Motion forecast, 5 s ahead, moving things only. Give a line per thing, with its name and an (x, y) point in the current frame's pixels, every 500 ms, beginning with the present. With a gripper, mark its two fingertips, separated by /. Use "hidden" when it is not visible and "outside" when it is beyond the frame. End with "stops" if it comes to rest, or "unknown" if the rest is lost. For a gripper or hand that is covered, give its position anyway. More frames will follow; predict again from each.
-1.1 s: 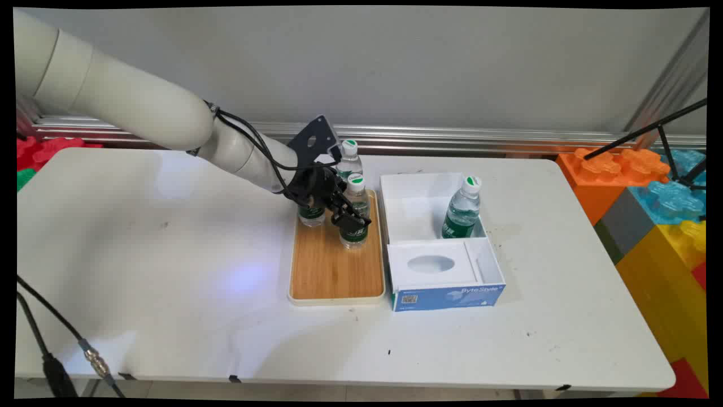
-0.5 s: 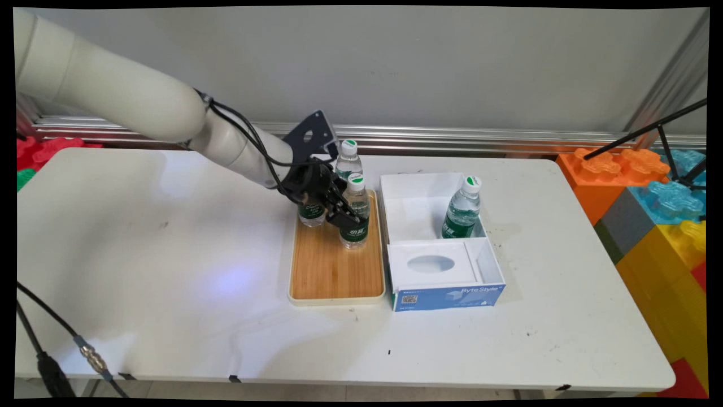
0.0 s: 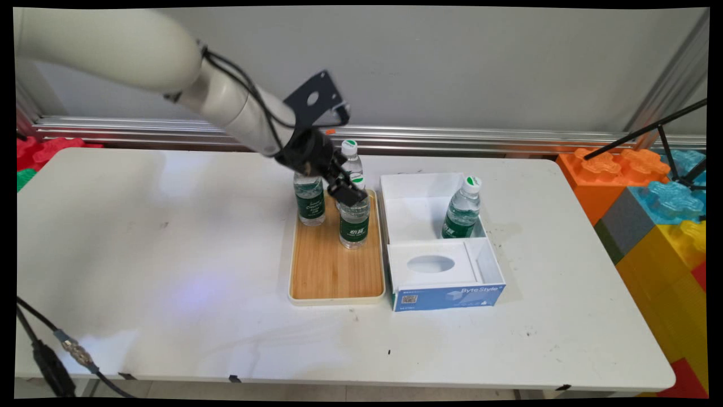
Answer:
water bottle with green label: (461, 213) (461, 213) (461, 213) (461, 213) (461, 213) (466, 202) (471, 191) (442, 184) (389, 181) (337, 178) (304, 207)
black robot gripper: (363, 201)/(359, 176) (390, 189)/(385, 169) (420, 203)/(413, 182) (449, 220)/(442, 197) (479, 236)/(471, 211) (482, 224)/(475, 202) (486, 211)/(479, 192) (456, 203)/(450, 184) (404, 199)/(399, 179) (351, 195)/(348, 173) (313, 224)/(314, 201)

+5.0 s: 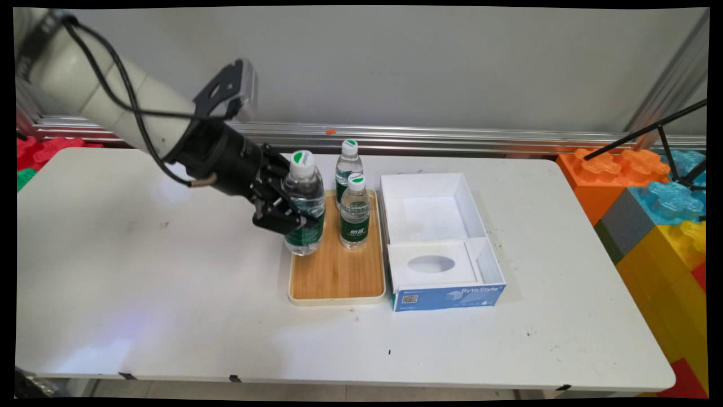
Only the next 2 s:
water bottle with green label: (304, 207) (312, 223) (316, 228) (308, 235) (307, 244)
black robot gripper: (313, 224)/(314, 201) (322, 238)/(321, 217) (325, 242)/(324, 222) (315, 248)/(317, 228) (314, 259)/(316, 237)

